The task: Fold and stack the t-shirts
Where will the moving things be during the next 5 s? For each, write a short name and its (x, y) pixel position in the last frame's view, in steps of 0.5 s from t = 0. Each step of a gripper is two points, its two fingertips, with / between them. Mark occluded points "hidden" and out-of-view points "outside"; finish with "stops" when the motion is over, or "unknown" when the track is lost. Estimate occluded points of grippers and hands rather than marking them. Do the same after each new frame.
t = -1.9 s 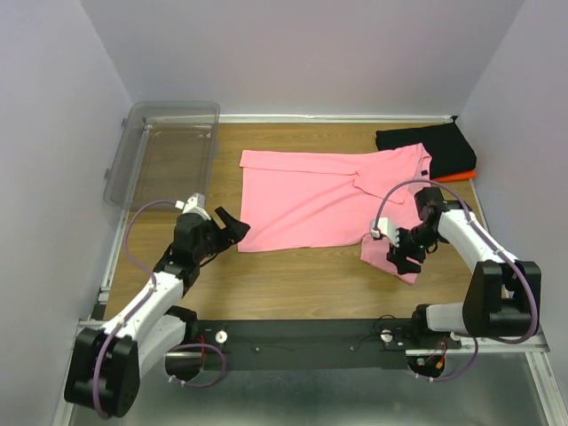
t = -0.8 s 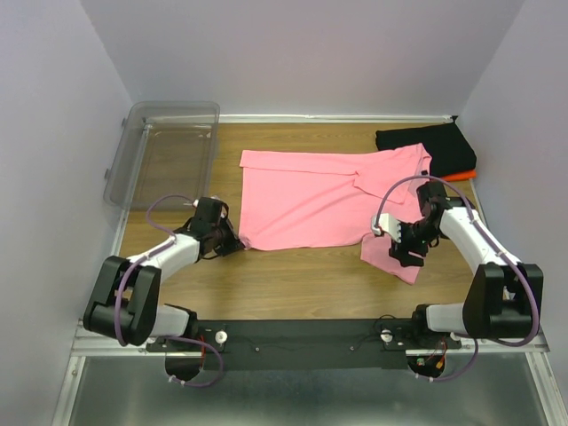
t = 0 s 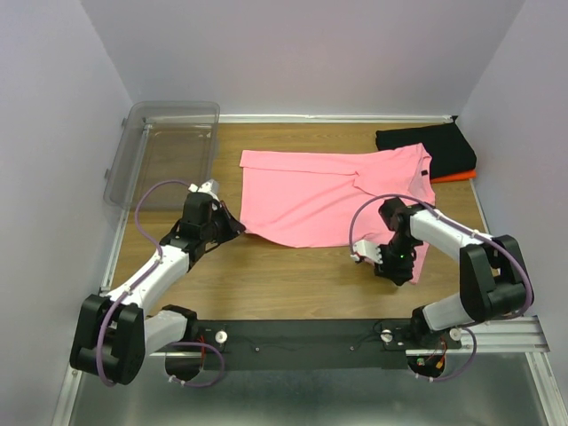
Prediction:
pink t-shirt: (340, 201) (341, 201) (341, 201) (341, 201) (341, 201) (341, 200) (340, 198) (339, 197) (339, 192) (340, 188) (340, 185)
robot's left gripper: (244, 226)/(244, 226) (244, 225)/(244, 225) (242, 224)/(242, 224) (243, 224)/(243, 224) (244, 224)/(244, 224) (244, 224)/(244, 224) (243, 223)/(243, 223) (238, 225)/(238, 225) (242, 203)/(242, 203) (245, 185)/(245, 185) (244, 181)/(244, 181)
robot's right gripper: (398, 284)/(396, 273) (396, 268)/(396, 268) (397, 274)/(398, 260) (415, 284)/(414, 268) (417, 281)/(417, 276) (411, 266)/(411, 266) (412, 240)/(412, 240) (427, 223)/(427, 223) (426, 206)/(426, 206) (427, 193)/(427, 193) (429, 193)/(429, 193)

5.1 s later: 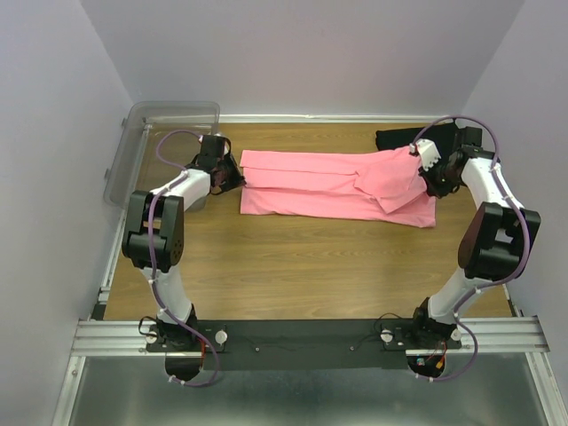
robot's right gripper: (429, 194)/(429, 194) (426, 193)/(426, 193) (426, 192)/(426, 192) (426, 190)/(426, 190) (426, 190)/(426, 190) (426, 183)/(426, 183) (423, 176)/(423, 176) (418, 167)/(418, 167) (408, 167)/(408, 167) (404, 162)/(404, 162) (404, 163)/(404, 163)

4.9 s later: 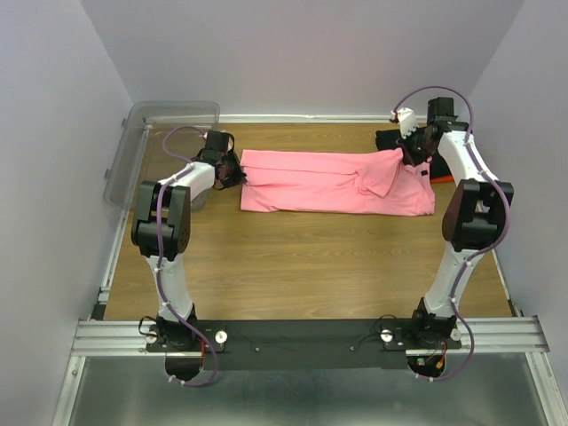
robot's left gripper: (244, 180)/(244, 180) (245, 179)/(245, 179) (231, 146)/(246, 142) (207, 165)/(231, 167) (205, 180)/(229, 183) (205, 180)/(230, 183) (205, 180)/(230, 183) (222, 194)/(242, 195) (219, 202)/(238, 199) (178, 196)/(202, 195) (177, 200)/(202, 198)
robot's right gripper: (404, 163)/(404, 163) (405, 162)/(405, 162) (400, 155)/(407, 152) (379, 203)/(385, 195) (377, 201)/(384, 194) (382, 188)/(382, 188) (350, 165)/(360, 154) (404, 167)/(418, 163) (319, 237)/(323, 215) (265, 215)/(269, 194) (265, 205)/(266, 201)

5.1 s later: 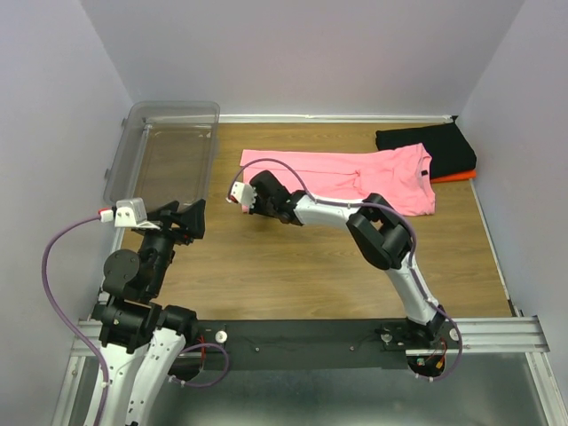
pink t-shirt: (339, 181) (335, 195) (316, 229) (307, 244) (307, 244) (307, 244) (306, 244) (297, 237) (276, 216) stops
robot's left gripper: (178, 200)/(202, 199) (179, 200)/(203, 199) (180, 200)/(204, 199) (232, 179)/(252, 182) (317, 159)/(332, 166) (331, 178)/(344, 186) (339, 186)/(343, 189) (317, 176)/(317, 176) (273, 144)/(284, 141) (206, 89)/(238, 94) (182, 174)/(214, 177)
robot's right gripper: (265, 205)/(265, 205) (266, 229)/(266, 229) (256, 285)/(256, 285) (269, 307)/(258, 285) (375, 208)/(390, 192) (392, 201)/(409, 191) (391, 202)/(408, 192) (392, 202)/(409, 193) (385, 208)/(400, 200) (315, 218)/(328, 215) (302, 276)/(295, 250)

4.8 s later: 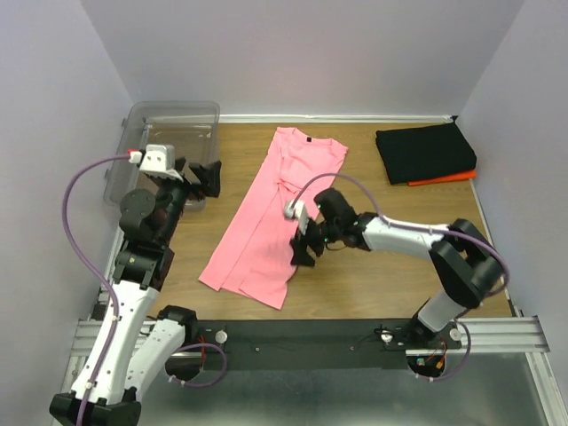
pink t-shirt: (276, 216) (276, 216) (284, 220) (294, 223) (297, 224) (297, 224) (289, 217) stops
robot's left gripper: (185, 156)/(217, 159) (179, 179)/(211, 182) (184, 184)/(214, 188) (234, 186)/(255, 186) (255, 155)/(273, 152) (269, 154)/(271, 154) (255, 150)/(255, 150) (246, 135)/(258, 132) (243, 160)/(268, 190) (233, 208)/(245, 232) (245, 242)/(245, 258)
robot's right gripper: (293, 259)/(298, 241) (290, 288)/(277, 268) (297, 282)/(297, 282) (353, 274)/(346, 261) (357, 204)/(369, 190) (334, 175)/(346, 172) (330, 161)/(343, 164) (326, 178)/(337, 173) (326, 271)/(319, 250) (320, 300)/(312, 282) (314, 286)/(314, 286)

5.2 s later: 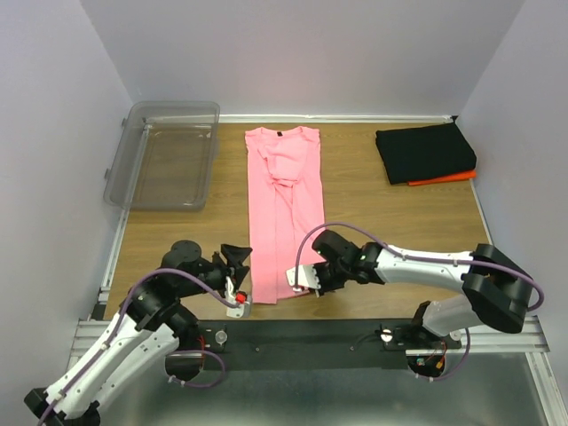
pink t-shirt: (287, 214) (288, 210) (288, 208) (288, 206) stops
robot's left gripper: (253, 251)/(250, 268) (284, 287)/(274, 302) (291, 293)/(281, 308) (287, 292)/(279, 306) (285, 291)/(280, 303) (290, 292)/(286, 303) (287, 293)/(287, 293) (288, 291)/(288, 291) (290, 281)/(285, 301) (293, 286)/(290, 302) (293, 294)/(293, 294)
robot's right gripper: (317, 284)/(317, 284) (322, 272)/(322, 272) (322, 273)/(322, 273) (322, 270)/(322, 270) (323, 265)/(323, 265) (323, 267)/(323, 267) (324, 268)/(324, 268) (324, 269)/(324, 269) (328, 264)/(328, 264) (333, 261)/(333, 261) (334, 259)/(334, 259)

